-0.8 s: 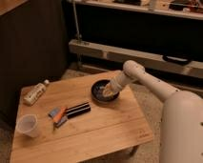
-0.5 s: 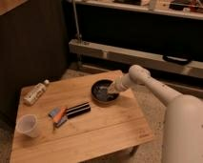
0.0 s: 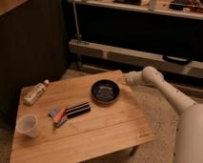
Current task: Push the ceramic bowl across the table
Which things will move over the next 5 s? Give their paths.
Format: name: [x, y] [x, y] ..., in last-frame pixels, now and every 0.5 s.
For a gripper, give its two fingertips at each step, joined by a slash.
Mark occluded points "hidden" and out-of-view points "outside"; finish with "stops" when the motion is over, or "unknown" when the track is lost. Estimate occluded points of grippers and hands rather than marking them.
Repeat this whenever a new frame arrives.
black ceramic bowl: [105, 92] [105, 92] [105, 92] [104, 92] [101, 93] [96, 93] [89, 93] [82, 94] [77, 94] [73, 95] [67, 96]
robot's right gripper: [118, 80]/[118, 79] [123, 82]/[123, 81] [122, 84]/[122, 83] [118, 86]/[119, 85] [115, 87]/[115, 86] [111, 88]/[111, 87] [103, 88]/[103, 87] [94, 92]/[94, 91] [89, 92]/[89, 91] [86, 92]/[86, 91] [82, 93]/[81, 92]

